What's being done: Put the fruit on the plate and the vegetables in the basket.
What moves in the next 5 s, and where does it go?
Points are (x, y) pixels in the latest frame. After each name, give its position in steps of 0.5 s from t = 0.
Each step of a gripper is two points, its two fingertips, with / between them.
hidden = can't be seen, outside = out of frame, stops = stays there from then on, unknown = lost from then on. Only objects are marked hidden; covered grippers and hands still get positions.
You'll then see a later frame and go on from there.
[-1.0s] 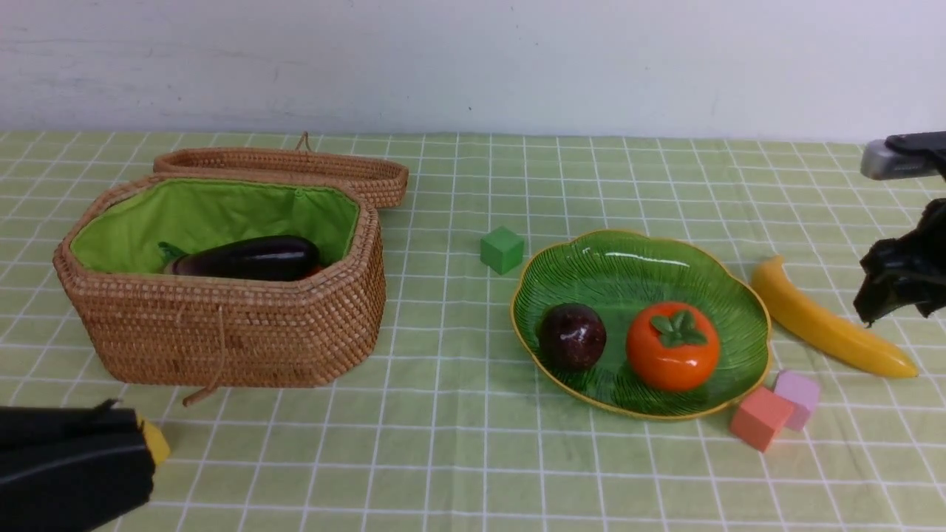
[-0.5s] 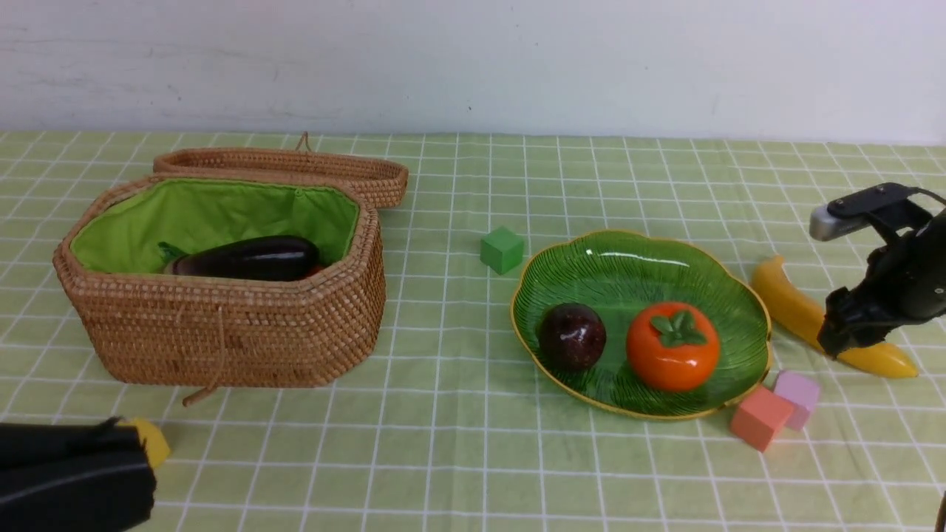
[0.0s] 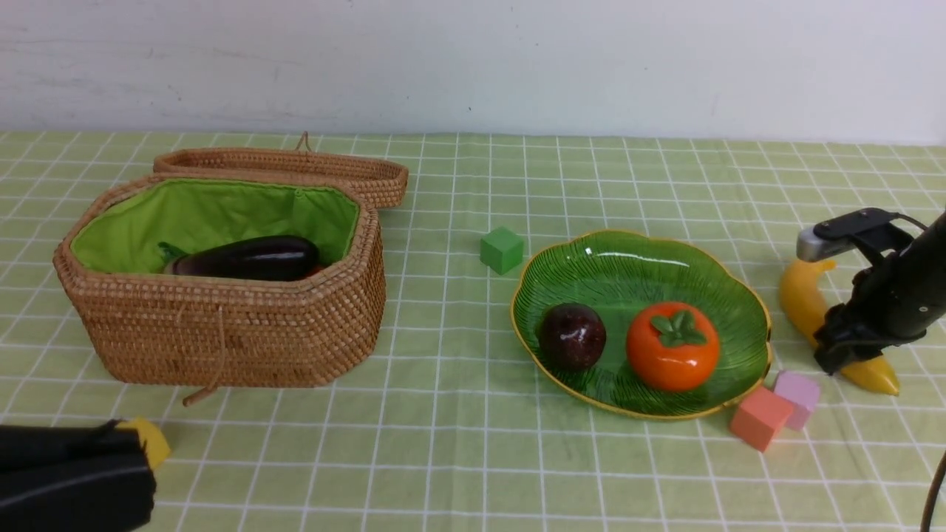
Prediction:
yellow banana: (829, 331) (890, 222) (661, 254) (639, 302) (633, 322) stops
robot's left gripper: (140, 470)/(142, 481) (127, 407)/(130, 417) (50, 198)/(56, 204) (62, 233)/(67, 239) (61, 232)/(67, 239) outside outside outside outside stops
robot's right gripper: (822, 366)/(846, 355) (858, 252)/(893, 251) (643, 291)/(674, 283) (600, 306)/(642, 303) (607, 261)/(657, 257) (842, 318)/(845, 317) outside outside outside outside outside

